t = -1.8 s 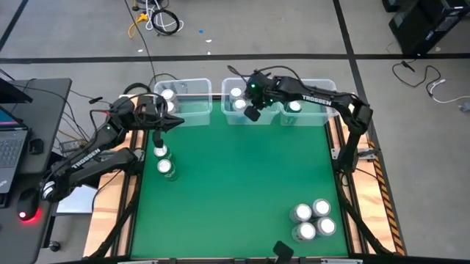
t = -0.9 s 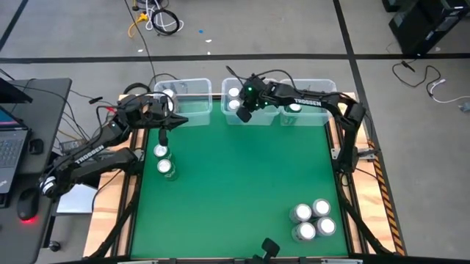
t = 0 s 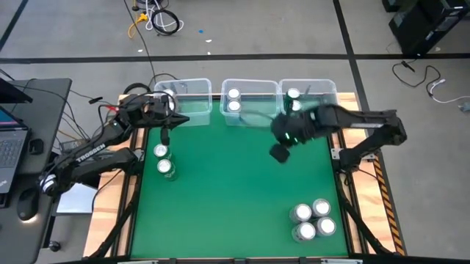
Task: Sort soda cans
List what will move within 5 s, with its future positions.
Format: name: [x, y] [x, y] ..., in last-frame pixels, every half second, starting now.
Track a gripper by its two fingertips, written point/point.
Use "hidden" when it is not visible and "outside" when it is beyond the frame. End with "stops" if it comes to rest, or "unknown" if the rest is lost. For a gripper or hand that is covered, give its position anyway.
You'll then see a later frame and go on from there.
robot's right gripper: [277, 140]/[277, 140] [291, 187]/[296, 180] [312, 211]/[322, 200] [318, 216]/[328, 205] [318, 214]/[327, 203] [318, 209]/[328, 198] [317, 212]/[326, 201] [317, 212]/[325, 201] [315, 212]/[323, 200] [315, 210]/[323, 200] [307, 186]/[314, 176]

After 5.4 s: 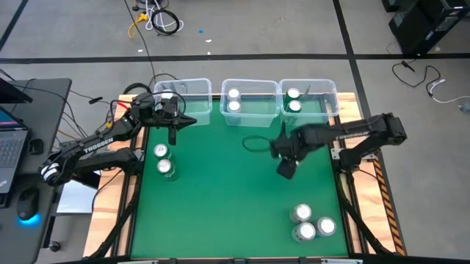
blue and white can: hidden [256, 117] [250, 96] [249, 98] [248, 101] hidden hidden hidden [248, 101] stops
robot's right gripper: [287, 165]/[293, 155] [261, 120]/[267, 110] [253, 97]/[259, 88] [250, 99]/[255, 91] [247, 101]/[253, 92] [243, 97]/[249, 86] [252, 109]/[253, 107] [269, 136]/[269, 136] [305, 174]/[305, 174] [314, 205]/[315, 204] [326, 231]/[333, 222]

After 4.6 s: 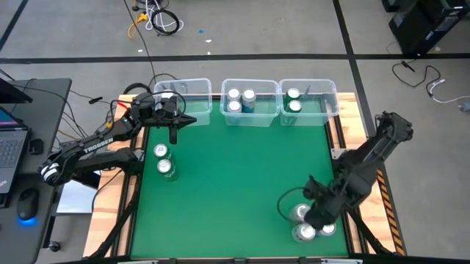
blue and white can: [324, 227] hidden hidden hidden hidden hidden [282, 134] [255, 105] [248, 103] [248, 109] [248, 112]
robot's right gripper: [316, 212]/[317, 210] [324, 232]/[333, 221] [323, 236]/[333, 220] [326, 238]/[333, 224] [338, 222]/[347, 211] [322, 185]/[333, 176] [281, 141]/[290, 132] [258, 113]/[265, 103] [255, 104]/[261, 92] [256, 114]/[260, 103] [252, 118]/[257, 107]

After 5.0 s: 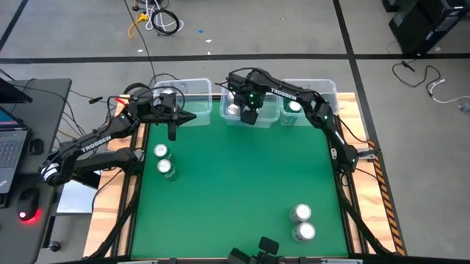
robot's right gripper: [252, 118]/[257, 107] [250, 118]/[255, 106] [248, 116]/[253, 104] [249, 119]/[253, 106] [249, 119]/[253, 107] [251, 121]/[258, 109] [251, 119]/[259, 108] [257, 119]/[258, 119] [254, 114]/[254, 114] [255, 109]/[255, 109] [264, 130]/[264, 130]

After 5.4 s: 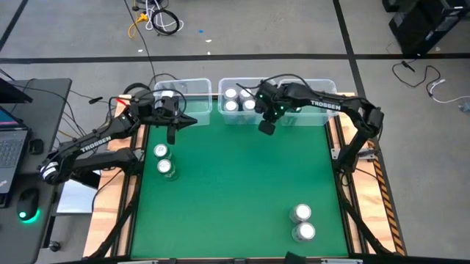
green can: [163, 154] [163, 154] [163, 154] [163, 154] hidden [163, 154] [163, 153] [164, 153] [195, 151] [226, 150] [257, 149]
robot's left gripper: [197, 121]/[197, 121] [198, 126]/[198, 126] [183, 141]/[183, 141] [164, 148]/[164, 148] [158, 149]/[164, 153] [152, 147]/[163, 157] [156, 144]/[166, 155] [162, 143]/[171, 153] [195, 133]/[201, 142] [240, 128]/[242, 139] [257, 138]/[257, 150]
robot's right gripper: [265, 119]/[265, 119] [260, 113]/[260, 113] [241, 134]/[241, 134] [234, 142]/[234, 142] [232, 142]/[232, 142] [232, 145]/[232, 142] [231, 149]/[232, 144] [231, 149]/[232, 144] [239, 144]/[240, 140] [264, 134]/[264, 133] [273, 132]/[273, 132]

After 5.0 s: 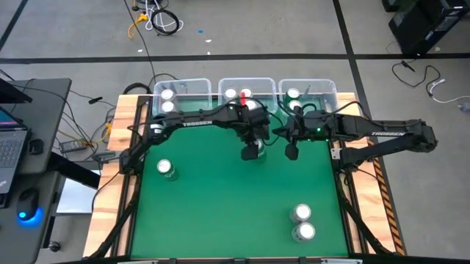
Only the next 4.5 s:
robot's left gripper: [257, 138]/[257, 150] [260, 139]/[260, 151] [264, 138]/[264, 152] [275, 136]/[274, 150] [286, 139]/[283, 153] [297, 132]/[294, 146] [297, 134]/[293, 148] [287, 125]/[283, 140] [268, 130]/[261, 145] [268, 127]/[264, 142]
robot's right gripper: [273, 132]/[273, 132] [273, 132]/[273, 132] [274, 133]/[274, 132] [276, 131]/[277, 129] [280, 129]/[280, 127] [283, 125]/[284, 122] [285, 120]/[285, 117] [290, 118]/[291, 116] [265, 120]/[265, 120] [245, 128]/[245, 128]

